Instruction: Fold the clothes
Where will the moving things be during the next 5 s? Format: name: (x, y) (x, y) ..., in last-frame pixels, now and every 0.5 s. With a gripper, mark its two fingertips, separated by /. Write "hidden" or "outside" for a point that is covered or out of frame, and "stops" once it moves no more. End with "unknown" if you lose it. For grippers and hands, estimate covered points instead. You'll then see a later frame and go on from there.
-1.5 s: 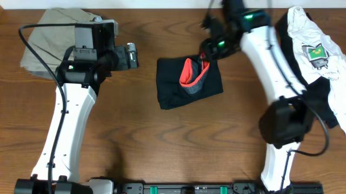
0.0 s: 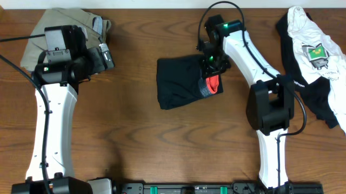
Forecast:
black shorts with red waistband: (189, 81) (189, 81) (189, 81) (189, 81) (189, 81) (189, 81) (189, 81) (189, 81) (184, 80) (149, 75) (139, 74)
robot's left gripper: (83, 63)/(110, 55) (83, 64)/(110, 55) (84, 65)/(111, 57) (86, 67)/(112, 59) (92, 66)/(118, 59) (137, 56)/(163, 57) (190, 57)/(215, 64) (199, 66)/(221, 73) (197, 73)/(217, 83) (157, 64)/(178, 72) (146, 68)/(170, 72)
robot's right gripper: (205, 78)/(210, 76) (218, 77)/(223, 76) (213, 70)/(224, 68) (207, 71)/(220, 68) (212, 73)/(226, 71) (231, 26)/(258, 25) (278, 32)/(304, 42) (277, 35)/(302, 45) stops

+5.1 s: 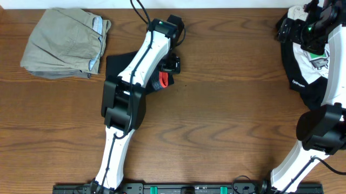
black shorts with red waistband: (138, 74) (138, 74) (138, 74) (138, 74) (137, 74) (136, 74) (133, 73) hidden hidden hidden (18, 33)
robot's left gripper: (146, 70)/(169, 74) (157, 60)/(180, 56) (155, 60)/(176, 57) (153, 64)/(174, 62) (152, 69)/(171, 68) (154, 69)/(161, 69) (153, 70)/(155, 70) (116, 22)/(118, 22) outside outside (9, 11)/(11, 11)
robot's right gripper: (276, 37)/(301, 47) (276, 37)/(301, 47) (276, 37)/(301, 47) (276, 37)/(301, 47) (276, 38)/(301, 47) (276, 38)/(301, 47) (276, 38)/(301, 47) (276, 38)/(301, 47) (276, 38)/(301, 47) (271, 38)/(297, 46) (261, 38)/(287, 44)

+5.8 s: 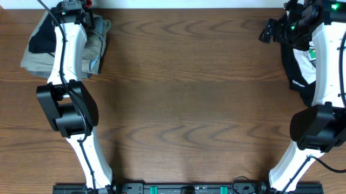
black shorts with red waistband: (62, 30) (68, 34) (71, 36) (71, 36) (72, 36) (74, 35) (74, 35) (73, 36) stops
robot's left gripper: (73, 20)/(74, 20) (62, 22)/(89, 20) (61, 14)/(89, 12) (70, 31)/(92, 28) (72, 31)/(94, 28) (56, 28)/(80, 24) (39, 49)/(48, 44) (41, 57)/(49, 52) (4, 39)/(28, 26) (50, 29)/(73, 16) (107, 18)/(134, 18)
robot's right gripper: (260, 38)/(286, 44) (260, 36)/(286, 42) (258, 35)/(284, 40) (258, 34)/(284, 39) (258, 34)/(284, 39) (258, 34)/(284, 39) (256, 33)/(282, 38) (252, 32)/(278, 36) (252, 30)/(278, 34) (263, 20)/(293, 21) (278, 22)/(314, 21)

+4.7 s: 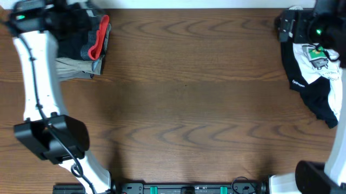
robot's left gripper: (81, 23)/(104, 13) (107, 16)/(134, 19) (103, 15)/(131, 19) (103, 15)/(131, 19) (103, 15)/(131, 19) (103, 15)/(131, 19) (103, 15)/(131, 19) (103, 15)/(131, 19) (103, 15)/(131, 19) (104, 23)/(132, 27) (93, 24)/(125, 29)
robot's right gripper: (275, 20)/(311, 20) (278, 22)/(314, 21) (271, 26)/(309, 23) (275, 67)/(316, 60) (260, 85)/(294, 80) (251, 103)/(282, 98) (246, 111)/(275, 106) stops

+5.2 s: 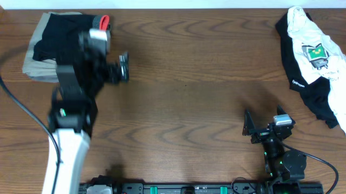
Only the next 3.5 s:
robot's left gripper: (97, 51)/(127, 57) (103, 98)/(131, 103) (98, 107)/(127, 110) (94, 108)/(123, 110) stops

